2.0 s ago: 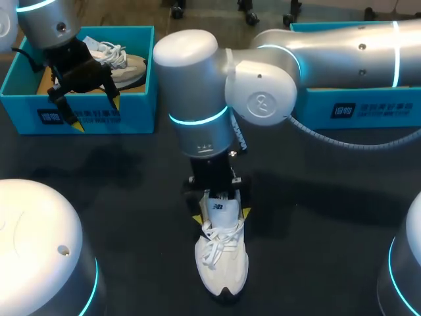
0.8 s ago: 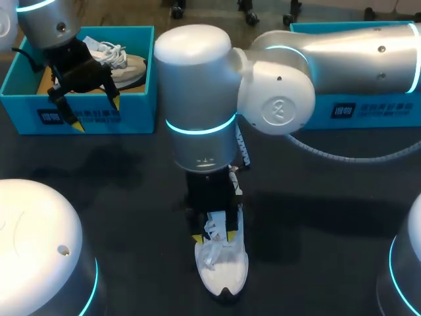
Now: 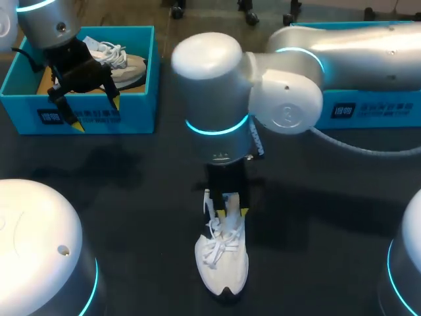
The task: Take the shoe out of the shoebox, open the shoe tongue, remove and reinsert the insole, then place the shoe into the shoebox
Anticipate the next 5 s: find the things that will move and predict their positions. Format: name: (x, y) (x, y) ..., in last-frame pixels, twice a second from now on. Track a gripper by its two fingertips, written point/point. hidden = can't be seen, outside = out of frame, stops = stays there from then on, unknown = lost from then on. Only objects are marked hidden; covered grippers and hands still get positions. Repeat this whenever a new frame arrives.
white sneaker with black logo: (222, 234) (222, 234) (222, 234) (222, 234) (222, 234) (222, 234) (222, 234) (222, 233) (223, 228) (228, 217) (237, 202)
robot's right gripper: (227, 216)/(240, 215) (227, 209)/(239, 207) (226, 203)/(235, 201) (231, 180)/(243, 172) (226, 179)/(242, 151) (231, 183)/(229, 153) (232, 182)/(229, 155) (224, 185)/(225, 158) (226, 183)/(228, 165) (224, 177)/(225, 173) (245, 147)/(246, 143)

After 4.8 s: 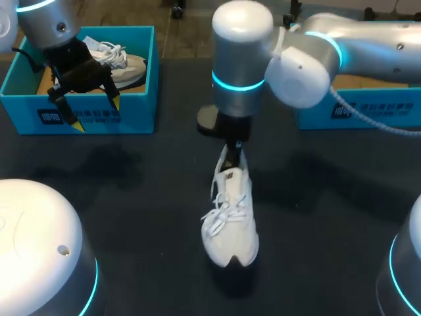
white sneaker with black logo: (230, 210) (247, 191) (271, 170) (332, 111) (356, 86) (372, 70) (383, 53) (382, 37) (372, 30) (365, 30) (363, 35)
robot's right gripper: (233, 164)/(234, 161) (259, 130)/(260, 127) (266, 125)/(267, 122) (315, 60)/(315, 56) (350, 34)/(350, 31) (354, 32)/(353, 29) (369, 20)/(369, 17) (395, 11)/(396, 8) (399, 10)/(402, 8) (415, 20)/(420, 19) (414, 26)/(418, 25)

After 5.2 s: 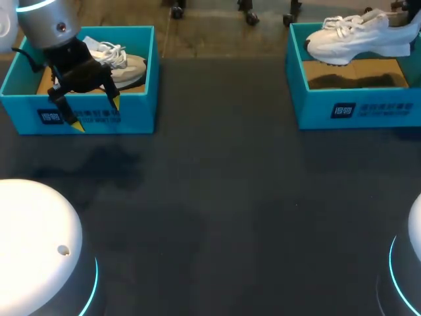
white sneaker with black logo: (363, 37) (364, 43) (364, 50) (364, 58) (364, 68) (365, 77) (365, 85) (365, 87) (366, 88) stops
robot's right gripper: (417, 31)/outside (414, 42)/(419, 42) (419, 47)/outside (418, 58)/outside (417, 72)/outside (414, 81)/(418, 81) (411, 91)/(416, 90) (409, 97)/(414, 97) (409, 99)/(413, 98) (408, 96)/(412, 96) (400, 89)/outside

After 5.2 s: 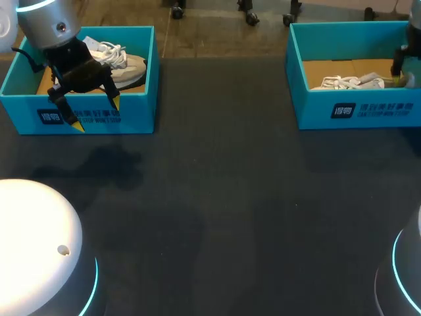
robot's left gripper: (114, 110)/(84, 130) (114, 110)/(84, 130) (114, 110)/(84, 130) (100, 94)/(68, 112) (86, 77)/(52, 90) (58, 64)/(24, 68) (57, 53)/(25, 53) (56, 47)/(26, 47) (62, 47)/(33, 47) (66, 54)/(39, 54) (66, 63)/(41, 63)
robot's right gripper: (398, 82)/outside (402, 66)/outside (405, 54)/outside stops

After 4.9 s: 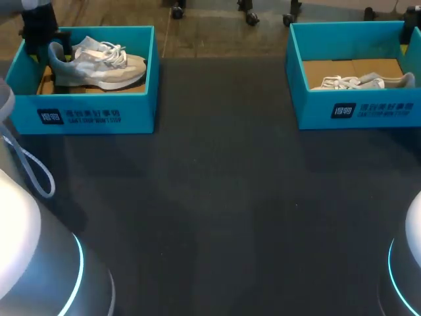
beige sneaker with blue logo: (97, 65) (97, 65) (97, 65) (91, 61) (83, 38) (79, 22) (81, 33) (95, 61) (113, 89) (138, 121) (169, 164)
robot's left gripper: (66, 61)/(40, 61) (66, 66)/(42, 66) (57, 68)/(51, 68) (50, 64)/(45, 65) (41, 47)/(35, 47) (29, 26)/(23, 26) (28, 42)/(21, 42) (37, 75)/(29, 76) (51, 100)/(43, 101) (75, 123)/(67, 123) (104, 158)/(96, 158)

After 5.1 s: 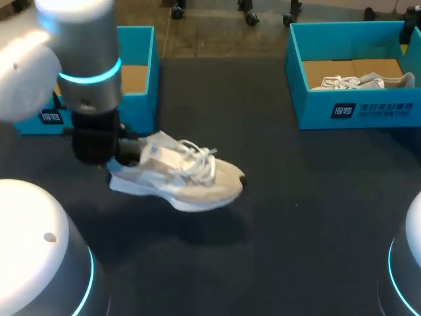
beige sneaker with blue logo: (175, 173) (203, 212) (217, 230) (235, 234) (245, 235) stops
robot's left gripper: (110, 164)/(103, 164) (138, 193)/(130, 192) (154, 209)/(147, 209) (172, 214)/(166, 213) (185, 217)/(178, 216) (201, 207)/(168, 205) (188, 186)/(148, 193) (152, 169)/(115, 187) (132, 164)/(100, 190) (118, 172)/(93, 199) (116, 173)/(98, 200)

